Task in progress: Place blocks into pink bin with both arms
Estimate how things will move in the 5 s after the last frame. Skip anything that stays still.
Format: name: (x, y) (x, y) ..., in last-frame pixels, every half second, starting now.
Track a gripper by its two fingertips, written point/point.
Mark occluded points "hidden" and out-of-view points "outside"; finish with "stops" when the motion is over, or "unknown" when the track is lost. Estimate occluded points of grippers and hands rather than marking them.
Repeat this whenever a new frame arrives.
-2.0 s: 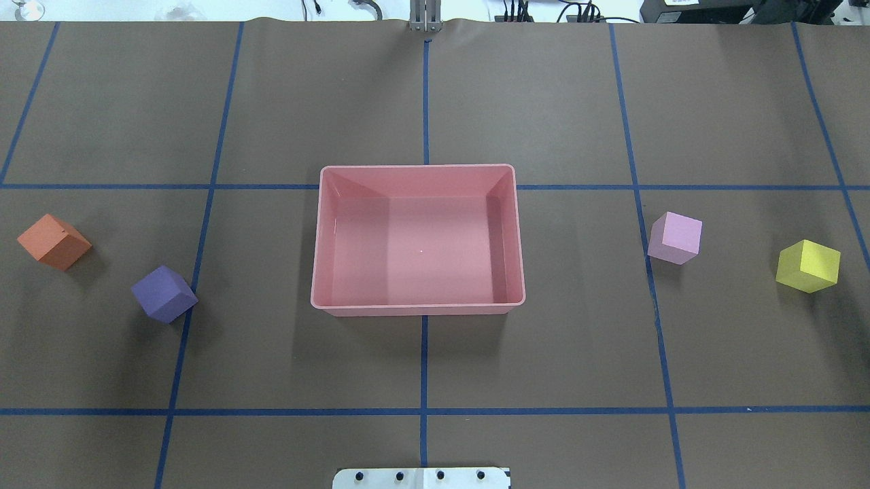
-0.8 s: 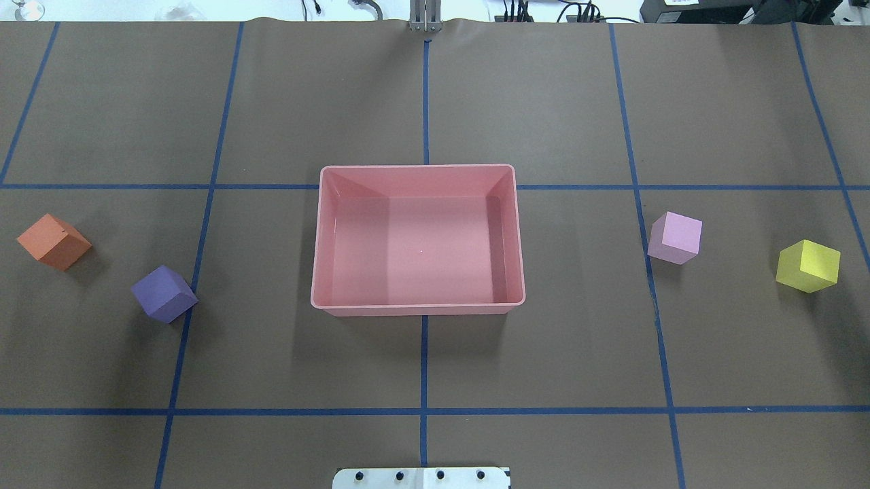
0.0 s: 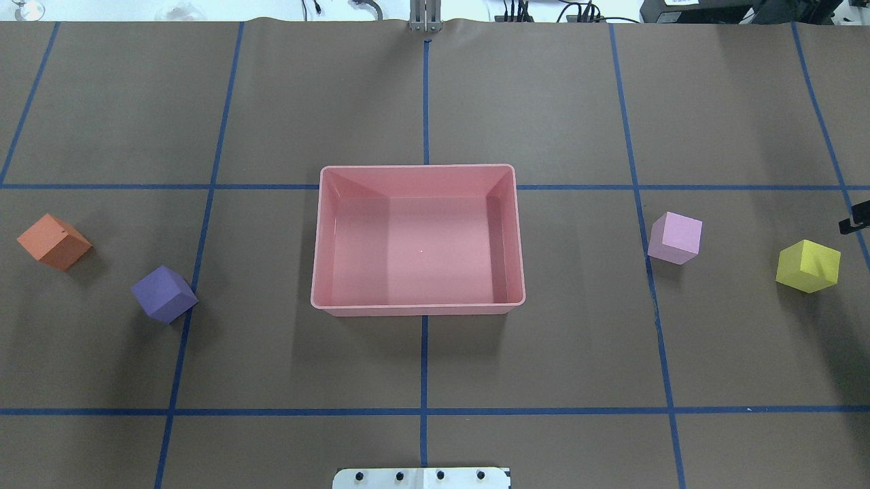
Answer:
yellow block: (807, 266) (807, 266) (807, 266) (805, 266) (803, 266) (795, 249) (766, 202) (661, 182) (554, 210) (500, 260) (476, 276)
robot's left gripper: outside outside outside outside outside outside outside/(31, 233) (6, 231)/(48, 249) (14, 227)/(56, 248) (20, 227)/(61, 250) (40, 241)/(70, 257)
robot's right gripper: (842, 230)/outside (808, 241)/(857, 253) (798, 250)/(846, 262) (791, 257)/(840, 268) (787, 266)/(829, 275) (782, 254)/(811, 260) (761, 205)/(789, 214) (651, 177)/(678, 192) (536, 201)/(565, 219) (480, 258)/(512, 271) (464, 272)/(494, 282)

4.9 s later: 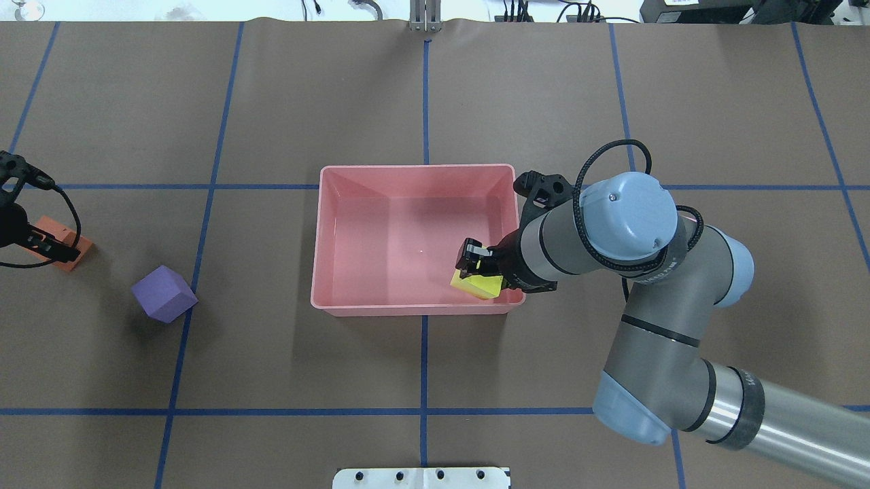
yellow block: (477, 277) (472, 269) (458, 274) stops
orange block: (58, 244) (81, 244) (163, 187) (327, 210) (360, 220) (379, 229) (397, 239) stops
light pink block: hidden hidden (674, 238) (674, 238) (674, 238) (674, 239) (674, 239) (670, 239) (645, 222) (573, 213) (498, 210)
robot's left gripper: (35, 238)/(69, 257) (82, 238)/(107, 242) (187, 194)/(215, 184) (323, 217)/(355, 203) (384, 227)/(417, 214) (381, 227)/(416, 214) (363, 211)/(412, 192) (273, 194)/(324, 185) (157, 226)/(209, 232) (130, 249)/(181, 262) (137, 255)/(181, 279)
robot's right gripper: (464, 274)/(495, 285) (461, 231)/(510, 252) (533, 176)/(582, 206) (614, 172)/(663, 197) (651, 192)/(702, 208) (647, 220)/(697, 232) (654, 230)/(699, 240) (658, 234)/(688, 241) (632, 214)/(663, 222) (557, 180)/(589, 193) (486, 196)/(516, 210)

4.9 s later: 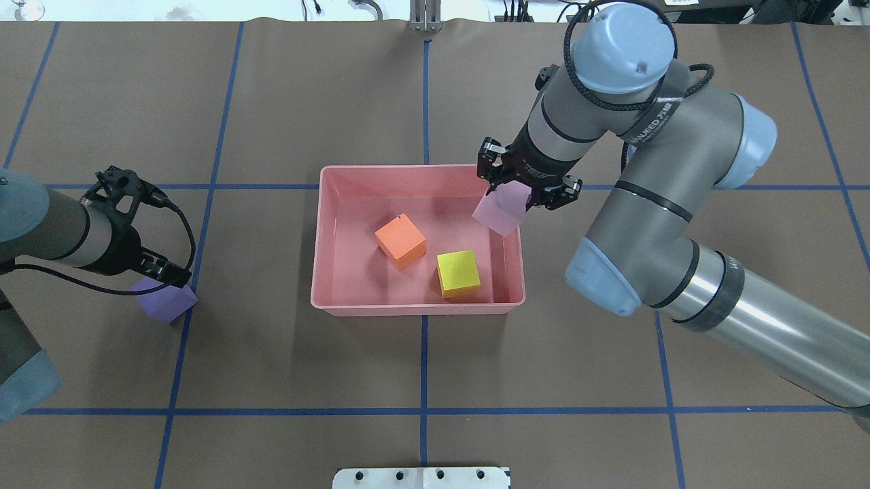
light pink block: (502, 208) (474, 220) (464, 220) stops
purple block: (165, 293) (165, 293) (165, 293) (169, 297) (173, 300) (251, 267) (329, 235) (353, 254) (374, 274) stops
robot's left gripper: (137, 255)/(182, 277) (138, 257)/(177, 287) (139, 268)/(175, 301) (144, 277)/(179, 310) (160, 287)/(183, 307) (243, 254)/(270, 261) (331, 223)/(361, 224) (305, 228)/(355, 230) (185, 245)/(235, 251) (27, 232)/(78, 249) outside
robot's right gripper: (493, 194)/(524, 208) (465, 208)/(495, 222) (451, 198)/(498, 220) (450, 194)/(500, 217) (534, 165)/(586, 189) (656, 178)/(711, 192) (688, 188)/(744, 198) (692, 187)/(747, 198) (726, 183)/(783, 191) (840, 202)/outside outside

